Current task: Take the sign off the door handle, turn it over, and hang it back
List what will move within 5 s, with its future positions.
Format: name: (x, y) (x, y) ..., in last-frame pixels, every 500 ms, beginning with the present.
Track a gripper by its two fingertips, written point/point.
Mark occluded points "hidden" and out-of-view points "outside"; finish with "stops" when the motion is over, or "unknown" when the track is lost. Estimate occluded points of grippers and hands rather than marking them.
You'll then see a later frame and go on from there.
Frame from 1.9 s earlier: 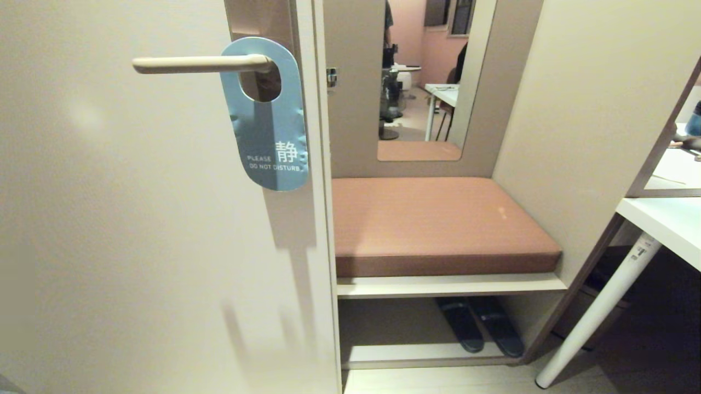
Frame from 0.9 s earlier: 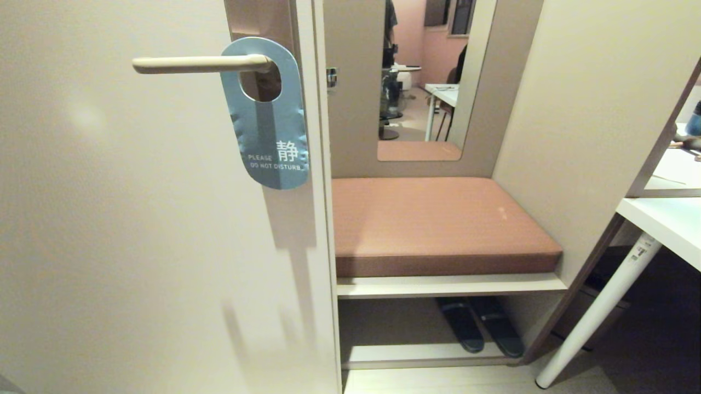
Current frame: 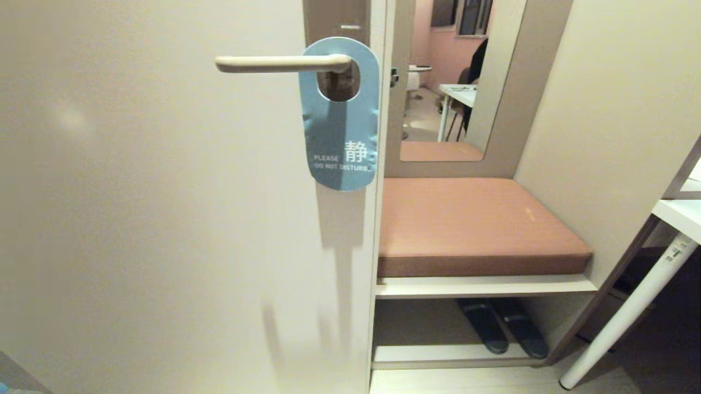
blue do-not-disturb sign: (340, 114) (388, 114) (395, 114) stops
robot's right gripper: outside outside outside outside outside outside outside outside outside (619, 145)/(620, 144) (573, 173)/(572, 172)

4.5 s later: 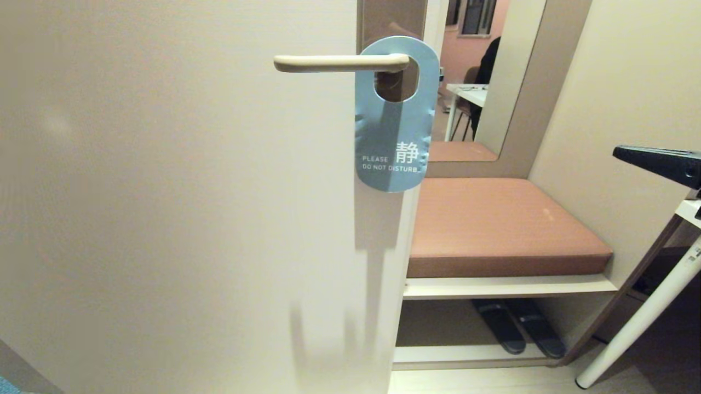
robot's right gripper: (614, 147)/(614, 147) (570, 172)/(569, 171) (514, 153)/(514, 152) (486, 159)/(484, 153) (470, 161)/(459, 136) (455, 155)/(442, 124) (435, 162)/(421, 126) (419, 160)/(407, 123) (403, 155)/(393, 119) (394, 143)/(386, 114) (390, 144)/(382, 115)

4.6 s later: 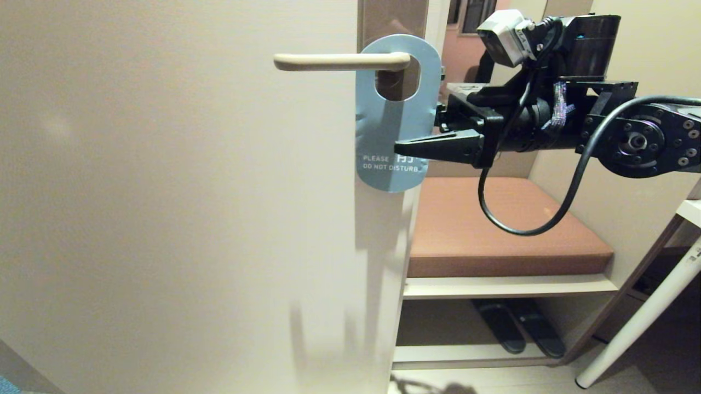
blue do-not-disturb sign: (395, 114) (395, 114) (395, 114) (397, 115) (399, 117) (398, 117) (392, 114) (388, 112) (389, 112) (382, 111) (362, 104)
robot's right gripper: (394, 143)/(385, 113) (388, 145)/(379, 115) (382, 146)/(374, 115) (379, 136)/(375, 122) (377, 130)/(377, 129) (377, 128)/(377, 127) (368, 127)/(368, 126) (361, 118)/(361, 117) (363, 120)/(364, 119) (360, 123)/(361, 123) (336, 107)/(338, 107)

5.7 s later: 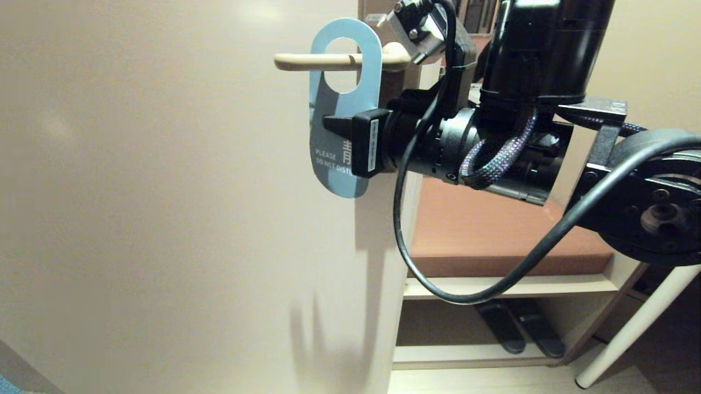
blue do-not-disturb sign: (344, 107) (339, 104) (335, 101) (319, 101) (301, 104) (282, 108) (275, 104) (305, 92) (390, 77) (511, 69) (612, 126)
robot's right gripper: (321, 115)/(323, 115) (322, 119)/(324, 119) (317, 107)/(319, 106) (301, 106)/(303, 106) (284, 111)/(286, 111) (264, 116)/(267, 115) (255, 111)/(258, 111) (282, 100)/(284, 100) (360, 86)/(362, 86) (473, 74)/(475, 74) (619, 105)/(621, 104)

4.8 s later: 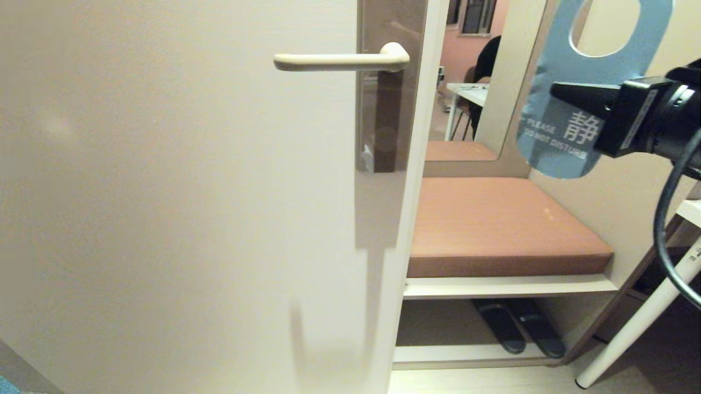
blue do-not-disturb sign: (590, 73) (645, 205) (700, 337) hidden hidden hidden hidden hidden hidden hidden hidden
robot's right gripper: (554, 83)/(556, 83) (697, 171)/(700, 171) outside outside outside outside stops

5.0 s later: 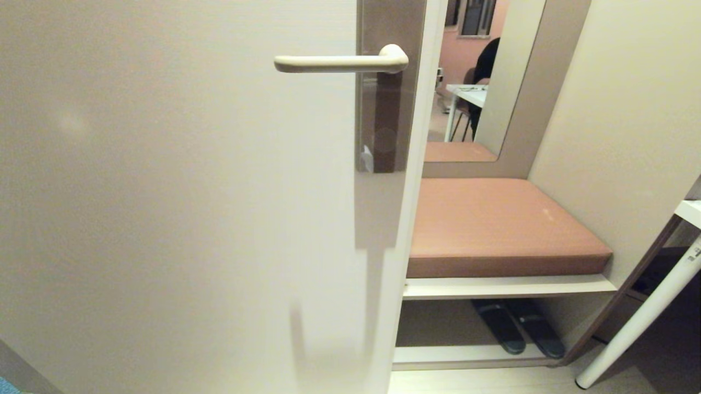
robot's left gripper: outside outside outside outside outside outside outside outside outside outside (9, 392)/(11, 393)

